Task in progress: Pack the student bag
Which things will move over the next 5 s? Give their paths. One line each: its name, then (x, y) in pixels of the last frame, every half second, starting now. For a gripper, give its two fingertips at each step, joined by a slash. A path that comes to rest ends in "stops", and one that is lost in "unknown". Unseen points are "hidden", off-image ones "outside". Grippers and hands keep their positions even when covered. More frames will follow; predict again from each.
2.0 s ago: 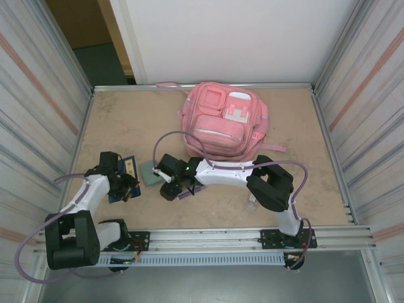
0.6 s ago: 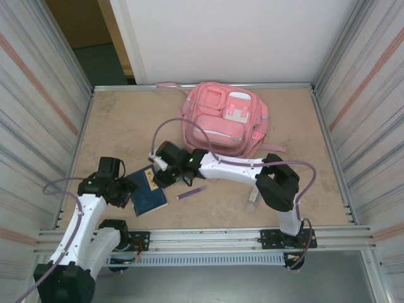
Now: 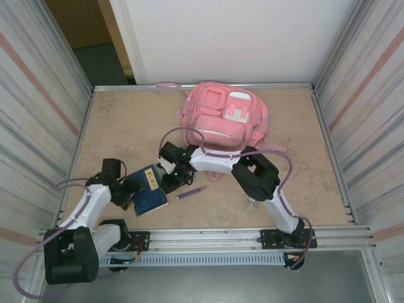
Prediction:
dark blue book: (146, 191) (148, 189) (151, 187) (153, 186) (153, 185) (151, 177) (148, 158) (169, 131) (186, 120) (201, 117) (216, 117)
robot's left gripper: (132, 201)/(140, 189) (136, 198)/(145, 186) (135, 199)/(144, 187) (134, 191)/(144, 182) (138, 187)/(148, 178) (144, 180)/(146, 179) (138, 156)/(139, 154) (164, 125)/(165, 124) (184, 117)/(184, 116) (196, 122)/(196, 117) (192, 142)/(198, 135)
robot's right gripper: (165, 189)/(171, 186) (167, 185)/(173, 183) (167, 179)/(174, 178) (167, 187)/(172, 186) (169, 186)/(170, 186) (166, 185)/(168, 185) (170, 162)/(177, 158) (210, 126)/(225, 135) (205, 119)/(211, 134) (211, 123)/(211, 124) (237, 118)/(238, 119)

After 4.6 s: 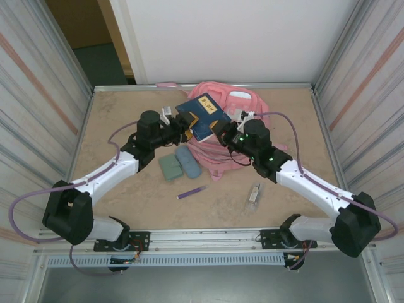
pink backpack: (225, 125) (225, 125) (225, 125) (226, 125) (227, 123) (228, 122) (230, 122) (237, 130) (233, 128) stops
dark blue book: (203, 117) (219, 117) (234, 116) (243, 118) (229, 136) (216, 153) (226, 159) (247, 140) (248, 134) (245, 135) (242, 135)
robot's left gripper: (197, 126)/(198, 118) (192, 143)/(200, 137) (194, 141)/(204, 136) (189, 148)/(199, 142) (196, 135)/(196, 135) (198, 118)/(198, 118) (200, 113)/(200, 113) (214, 125)/(215, 125) (205, 122)/(218, 139) (216, 125)/(223, 143) (218, 113)/(218, 114)
robot's right gripper: (214, 122)/(214, 123) (243, 116)/(244, 117) (251, 120)/(252, 121) (253, 121)/(254, 122) (244, 127)/(245, 128) (229, 149)/(230, 149) (234, 161)/(235, 162) (255, 142)/(256, 144) (253, 134)/(253, 136) (249, 134)/(250, 135) (249, 139)/(250, 140)

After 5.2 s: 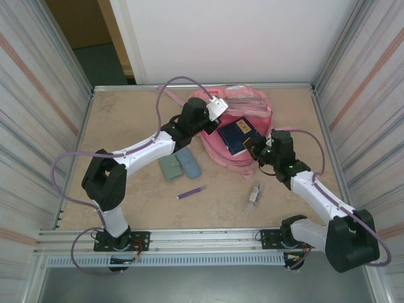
pink backpack: (234, 128) (235, 131) (237, 134) (239, 135) (237, 135) (235, 135) (234, 135) (232, 135) (230, 132) (229, 126) (229, 125)
dark blue book: (241, 136) (236, 131) (231, 127) (228, 124) (227, 122) (227, 121) (227, 122) (226, 124) (226, 124) hidden hidden
robot's left gripper: (219, 109)/(219, 110) (222, 105)/(222, 106) (226, 110)/(227, 110) (225, 113)/(225, 113) (221, 114)/(222, 115) (217, 110)/(218, 111) (218, 113)/(219, 114) (214, 113)/(215, 114) (215, 115)/(216, 116) (222, 129)/(222, 129) (218, 147)/(224, 154)
robot's right gripper: (246, 140)/(247, 141) (238, 133)/(238, 134) (234, 124)/(234, 125) (233, 126)/(233, 129) (230, 123)/(229, 124) (236, 121)/(235, 123) (233, 120)/(233, 125) (231, 126)/(234, 134) (243, 134)/(251, 140) (256, 138)/(269, 141) (252, 136)/(265, 141)

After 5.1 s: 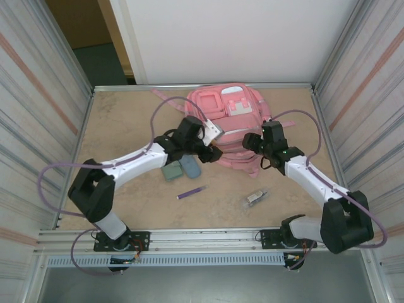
pink backpack: (229, 125) (229, 125) (229, 125) (227, 124) (217, 122) (216, 122) (217, 122) (218, 123) stops
robot's left gripper: (215, 143)/(222, 151) (174, 127)/(187, 126) (189, 131)/(196, 129) (194, 131)/(194, 131) (205, 148)/(208, 148) (194, 148)/(204, 144) (185, 148)/(201, 138) (174, 147)/(185, 138) (178, 139)/(178, 139) (182, 134)/(182, 134) (182, 135)/(183, 135)
robot's right gripper: (249, 137)/(262, 141) (239, 144)/(251, 147) (236, 146)/(249, 150) (241, 146)/(251, 150) (248, 127)/(257, 133) (247, 130)/(257, 136) (228, 149)/(240, 150) (204, 167)/(215, 165) (201, 167)/(212, 165) (205, 159)/(216, 157) (199, 153)/(209, 147)

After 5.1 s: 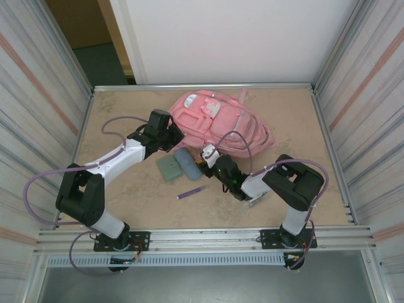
pink backpack: (220, 124) (218, 125) (217, 126) (216, 126) (212, 124) (211, 121) (218, 117) (220, 115) stops
robot's left gripper: (183, 135)/(183, 135) (180, 138)/(181, 138) (180, 139)/(180, 139) (182, 143)/(182, 143) (178, 141)/(178, 140) (170, 129)/(170, 129) (176, 117)/(181, 112) (175, 136)/(181, 130) (186, 140)/(192, 135) (187, 132)/(193, 127) (190, 128)/(192, 125)
robot's right gripper: (199, 155)/(209, 149) (205, 151)/(205, 151) (202, 156)/(210, 151) (207, 152)/(208, 152) (212, 152)/(212, 152) (220, 155)/(220, 155) (215, 151)/(215, 151) (217, 150)/(223, 150) (215, 151)/(223, 151) (204, 157)/(212, 156) (204, 156)/(212, 155)

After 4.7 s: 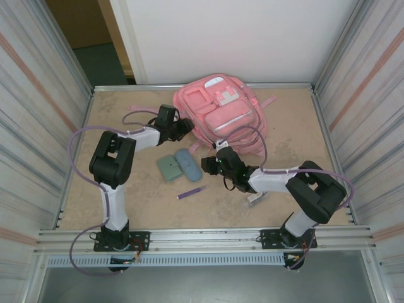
pink backpack: (221, 114) (221, 114) (220, 115) (221, 115) (222, 116) (219, 118) (219, 119) (220, 121) (218, 122) (221, 121) (232, 116)
robot's left gripper: (188, 130)/(194, 126) (191, 127)/(192, 127) (195, 122)/(195, 122) (197, 127)/(197, 127) (199, 130)/(199, 130) (196, 131)/(196, 131) (187, 121)/(187, 121) (170, 133)/(175, 126) (184, 146)/(191, 140) (190, 140)/(191, 139) (194, 131)/(195, 131)
robot's right gripper: (204, 157)/(213, 156) (205, 156)/(213, 156) (213, 154)/(223, 157) (215, 149)/(226, 151) (223, 151)/(226, 152) (233, 152)/(234, 152) (226, 156)/(227, 156) (205, 151)/(205, 151) (199, 151)/(199, 151) (198, 152)/(198, 152) (226, 155)/(226, 155)

